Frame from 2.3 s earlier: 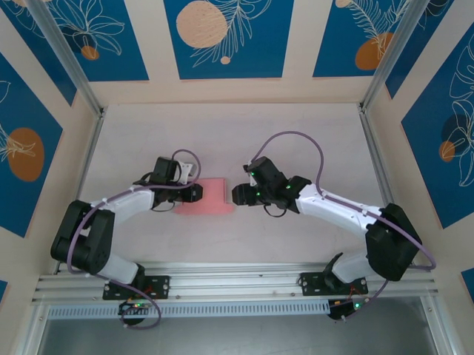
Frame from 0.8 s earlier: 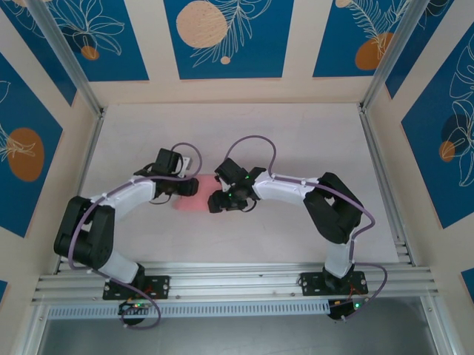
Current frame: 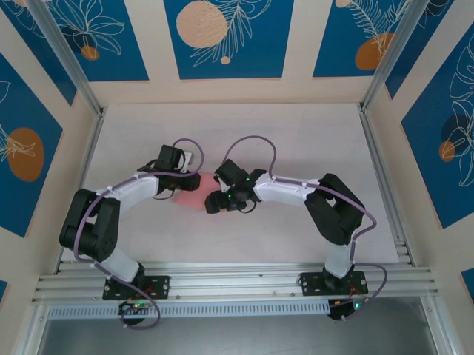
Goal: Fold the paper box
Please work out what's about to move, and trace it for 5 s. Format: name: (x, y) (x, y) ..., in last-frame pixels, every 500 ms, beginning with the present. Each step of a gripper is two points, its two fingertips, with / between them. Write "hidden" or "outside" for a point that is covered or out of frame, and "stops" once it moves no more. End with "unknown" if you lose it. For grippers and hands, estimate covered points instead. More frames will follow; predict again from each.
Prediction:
pink paper box: (201, 192) (200, 192) (200, 190) (200, 188) (200, 185) (200, 184) stops
robot's left gripper: (185, 180)/(197, 181) (183, 183)/(198, 184) (179, 162)/(196, 165) (189, 148)/(199, 151) (194, 165)/(201, 166) (183, 172)/(190, 172) (184, 168)/(191, 168) (188, 172)/(194, 171) (185, 169)/(193, 170) (176, 165)/(190, 167) (173, 175)/(188, 177)
robot's right gripper: (210, 209)/(226, 206) (206, 207)/(226, 202) (213, 209)/(235, 196) (209, 227)/(214, 225) (211, 216)/(214, 215) (223, 189)/(226, 190) (221, 198)/(222, 198) (210, 188)/(211, 189) (214, 191)/(215, 192) (234, 185)/(243, 189) (212, 162)/(227, 160)

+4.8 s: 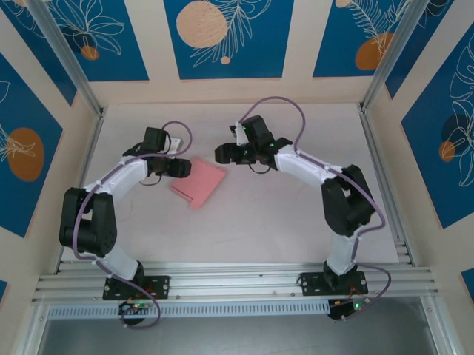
robot's left gripper: (173, 168)/(188, 170) (174, 177)/(189, 179) (176, 177)/(189, 179) (177, 177)/(190, 179) (177, 177)/(190, 178) (177, 177)/(190, 178) (177, 174)/(190, 176) (177, 174)/(190, 175) (170, 169)/(185, 170) (187, 209)/(201, 208) (191, 204)/(204, 202)
robot's right gripper: (217, 157)/(231, 156) (209, 170)/(223, 168) (210, 177)/(223, 175) (214, 183)/(225, 182) (213, 182)/(224, 180) (210, 178)/(221, 176) (214, 180)/(231, 178) (194, 220)/(210, 212) (211, 187)/(226, 181) (221, 161)/(230, 157) (216, 165)/(223, 161)

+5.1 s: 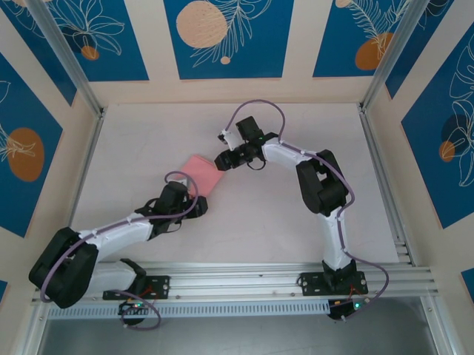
robot's left gripper: (191, 205)/(204, 203) (195, 200)/(208, 198) (194, 201)/(209, 199) (193, 203)/(208, 200) (188, 204)/(200, 204) (189, 201)/(201, 200) (190, 201)/(200, 201) (185, 201)/(195, 202) (182, 199)/(189, 199) (180, 198)/(186, 198) (175, 193)/(189, 193)
robot's right gripper: (216, 165)/(223, 162) (216, 170)/(222, 166) (215, 173)/(221, 170) (214, 173)/(220, 170) stops

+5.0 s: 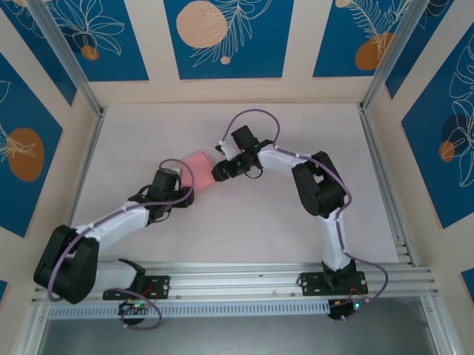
pink paper box: (195, 175) (195, 174) (194, 173) (192, 172) (189, 171) (186, 169) stops
robot's left gripper: (175, 193)/(189, 193) (157, 168)/(174, 166) (166, 169)/(175, 168) (171, 164)/(175, 163) (173, 163)/(174, 163) (170, 160)/(170, 160) (169, 159)/(169, 159) (169, 159)/(169, 159) (167, 158)/(167, 158) (154, 159)/(170, 152) (159, 148)/(180, 157)
robot's right gripper: (214, 177)/(223, 173) (213, 168)/(227, 167) (213, 167)/(226, 170) (207, 164)/(218, 171) (202, 163)/(212, 171) (200, 163)/(206, 169) (198, 165)/(207, 171) (199, 164)/(208, 171) (200, 164)/(204, 168) (201, 164)/(205, 167) (209, 159)/(217, 165)

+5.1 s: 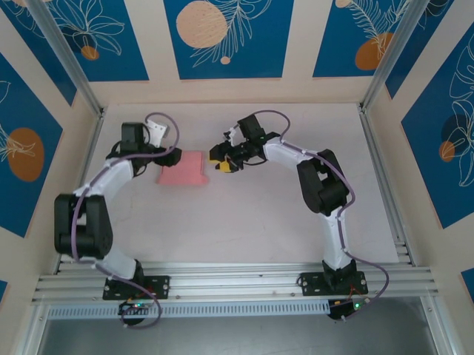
pink paper box: (183, 169) (183, 169) (181, 165) (179, 160) (179, 158) (180, 156) (182, 155) (189, 157) (201, 163) (214, 168) (216, 175)
robot's left gripper: (158, 145)/(178, 152) (160, 166)/(169, 164) (163, 161)/(163, 161) (162, 160)/(162, 160) (162, 160)/(162, 160) (163, 167)/(163, 167) (163, 166)/(163, 166) (163, 164)/(163, 164) (149, 154)/(167, 151) (194, 161)/(209, 186) (210, 176)/(216, 196)
robot's right gripper: (208, 161)/(216, 167) (206, 164)/(215, 170) (203, 165)/(213, 171) (197, 160)/(205, 168) (195, 157)/(203, 165) (195, 155)/(203, 164) (190, 147)/(199, 154) (188, 146)/(196, 153) (194, 152)/(199, 157) (224, 160)/(229, 168) (225, 175)/(230, 184)

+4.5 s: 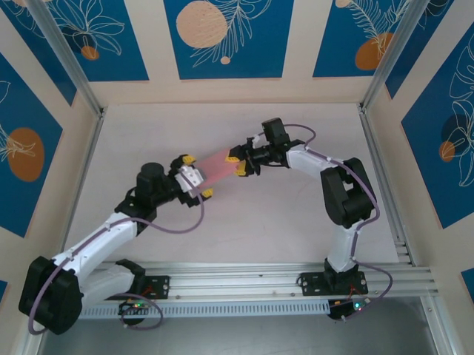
pink paper box: (215, 169) (216, 175) (218, 182) (220, 186) (218, 186) (218, 186) (216, 185) (214, 184) stops
robot's left gripper: (196, 162)/(211, 187) (211, 176)/(217, 196) (209, 182)/(215, 205) (211, 185)/(213, 195) (214, 187)/(216, 198) (214, 182)/(217, 198) (216, 178)/(219, 193) (213, 179)/(216, 191) stops
robot's right gripper: (225, 161)/(229, 169) (225, 175)/(230, 184) (225, 175)/(229, 185) (227, 174)/(235, 189) (252, 158)/(262, 168) (245, 170)/(258, 171) (236, 178)/(253, 177) (234, 174)/(250, 173) (242, 160)/(250, 158) (235, 163)/(243, 160) (237, 165)/(243, 163)

